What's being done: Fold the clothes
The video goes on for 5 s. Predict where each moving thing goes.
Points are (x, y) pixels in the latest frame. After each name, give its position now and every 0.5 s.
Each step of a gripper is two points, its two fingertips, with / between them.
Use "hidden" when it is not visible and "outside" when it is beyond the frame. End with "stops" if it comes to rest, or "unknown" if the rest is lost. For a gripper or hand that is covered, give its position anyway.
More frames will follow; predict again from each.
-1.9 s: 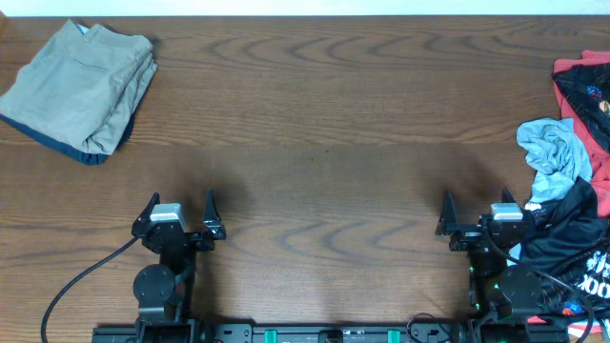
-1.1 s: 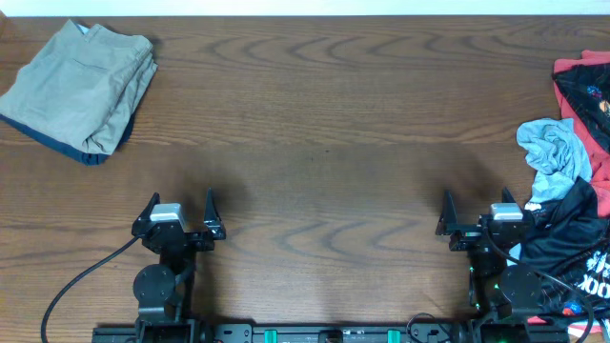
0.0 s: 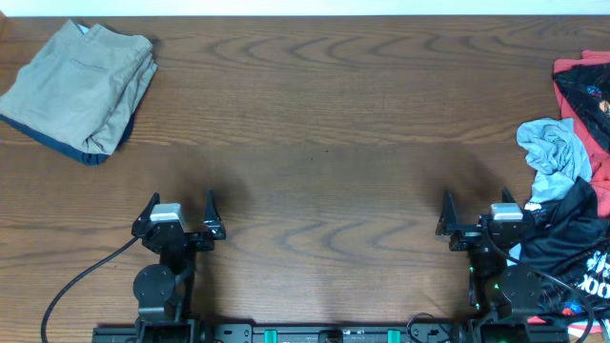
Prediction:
black printed T-shirt: (578, 205) (578, 205) (578, 205) (578, 205) (578, 205) (578, 205) (578, 205) (578, 205) (578, 205) (578, 205) (583, 184)
robot's left gripper: (161, 194)/(211, 191) (162, 195)/(211, 192) (162, 195)/(211, 192) (162, 195)/(211, 192) (162, 195)/(211, 192) (162, 196)/(211, 191) (154, 180)/(204, 173) (158, 171)/(207, 163) stops
robot's right gripper: (447, 191)/(501, 190) (447, 191)/(501, 190) (447, 191)/(501, 190) (447, 191)/(501, 190) (447, 191)/(501, 190) (446, 191)/(496, 193) (466, 185)/(521, 194) (484, 173)/(533, 184) (533, 215)/(565, 234) (540, 225)/(551, 233) (566, 185)/(566, 185)

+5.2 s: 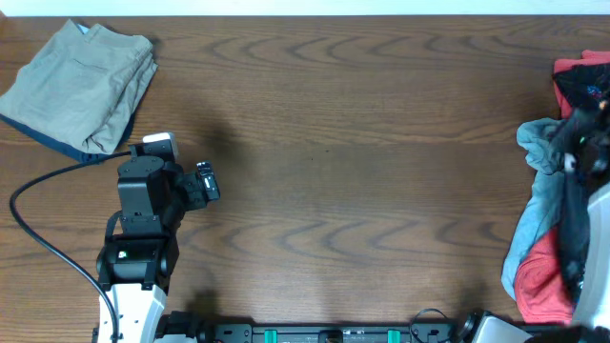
black printed T-shirt: (585, 176) (544, 121) (515, 148) (515, 148) (515, 148) (515, 150) (487, 144) (432, 158) (424, 160) (424, 160) (394, 149)
robot's left gripper: (159, 171)/(207, 163) (158, 168)/(207, 160) (158, 167)/(207, 159) (159, 168)/(207, 159) (159, 168)/(207, 159) (159, 168)/(207, 159) (158, 166)/(207, 157) (159, 167)/(207, 156) (209, 180)/(245, 161) (267, 203)/(298, 180) (321, 194)/(324, 192)
robot's right gripper: (575, 119)/(575, 119) (387, 73)/(388, 71) (375, 122)/(416, 118) (424, 153)/(473, 149) (430, 177)/(475, 176) (440, 181)/(440, 181) (363, 112)/(364, 112) (365, 113)/(415, 104) (430, 119)/(484, 122) (438, 123)/(492, 128) (438, 125)/(492, 130)

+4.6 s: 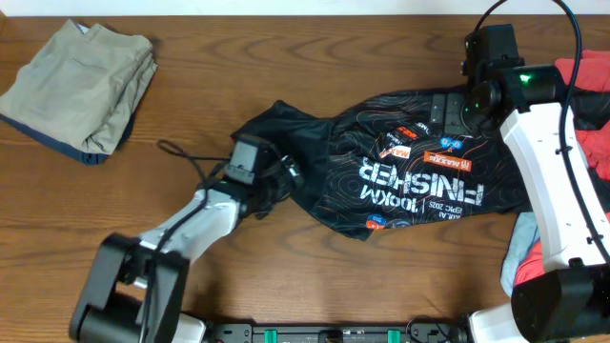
black printed T-shirt: (424, 160) (386, 146) (348, 131) (347, 128) (345, 128) (342, 134) (334, 147) (332, 153) (333, 156) (346, 161) (348, 163)
robot's left gripper: (279, 197)/(309, 174) (313, 187)/(313, 187) (185, 80)/(209, 53) (270, 183)/(304, 162) (348, 199)/(386, 192) (351, 211)/(352, 211) (199, 190)/(200, 189) (197, 209)/(198, 208) (196, 210)/(197, 209) (200, 207)/(205, 203) (228, 219)/(250, 208)
robot's right gripper: (438, 124)/(492, 128) (439, 127)/(493, 132) (442, 129)/(496, 134) (443, 131)/(497, 136) (443, 137)/(498, 142) (451, 138)/(505, 144) (452, 160)/(504, 172) (414, 219)/(456, 232) (444, 219)/(444, 219) (522, 190)/(522, 190) (523, 192)/(523, 192)

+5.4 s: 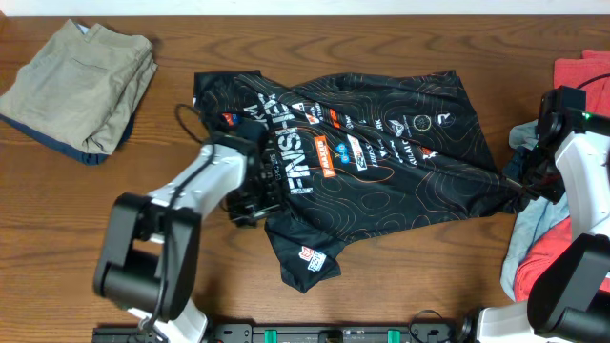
black printed T-shirt: (348, 163) (346, 166) (344, 153) (342, 142) (339, 130) (348, 111) (311, 50) (310, 44) (337, 91) (345, 149) (342, 125)
robot's left gripper: (258, 225)/(280, 219) (254, 238)/(255, 238) (192, 218)/(193, 217) (167, 129)/(168, 128) (119, 78)/(121, 78) (151, 21)/(153, 20) outside outside (197, 139)/(198, 139) (209, 205)/(210, 205) (193, 114)/(215, 99)
robot's right gripper: (523, 193)/(523, 193) (523, 194)/(523, 194) (504, 212)/(504, 212) (531, 141)/(531, 141) (607, 90)/(607, 90) (564, 42)/(564, 42) outside outside (518, 153)/(518, 153) (512, 198)/(512, 198) (492, 111)/(518, 122)

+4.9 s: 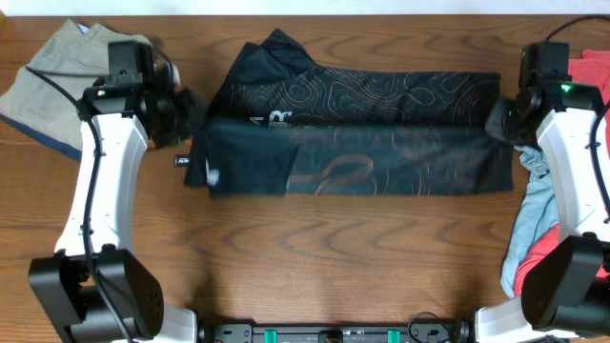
black printed T-shirt: (342, 125) (343, 125) (343, 125) (343, 125) (343, 140) (342, 172) (341, 175) stops
robot's left gripper: (200, 115)/(207, 111) (190, 157)/(220, 137) (190, 166)/(219, 148) (194, 174)/(217, 160) (208, 189)/(209, 188) (195, 219)/(197, 218) (172, 131)/(205, 113) (220, 76)/(254, 71) (251, 86)/(269, 85) (240, 82)/(241, 82) (233, 95)/(233, 95)
robot's right gripper: (505, 123)/(509, 125) (483, 121)/(520, 136) (470, 151)/(504, 165) (472, 165)/(500, 178) (487, 190)/(487, 190) (485, 238)/(490, 241) (481, 159)/(523, 179) (459, 165)/(498, 186) (459, 167)/(494, 187) (480, 125)/(513, 141) (472, 116)/(502, 131)

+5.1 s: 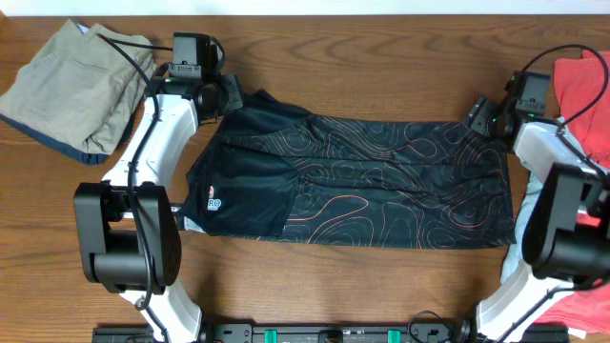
black printed T-shirt: (344, 178) (344, 178) (341, 181) (338, 193) (336, 205) (336, 206) (336, 205) (335, 203) (339, 203) (330, 203) (322, 203)
robot's left gripper: (233, 97)/(233, 97) (233, 98)/(233, 98) (232, 90)/(233, 90) (219, 145)/(220, 145) (209, 187)/(216, 185) (201, 181)/(221, 176) (202, 175)/(222, 169) stops
robot's right gripper: (472, 113)/(501, 129) (482, 118)/(507, 133) (495, 131)/(495, 131) (508, 173)/(508, 173) (522, 211)/(546, 221) (502, 207)/(536, 219) (481, 218)/(515, 230) (485, 211)/(495, 215) (503, 211)/(503, 211) (460, 186)/(460, 186) (385, 199)/(406, 191)

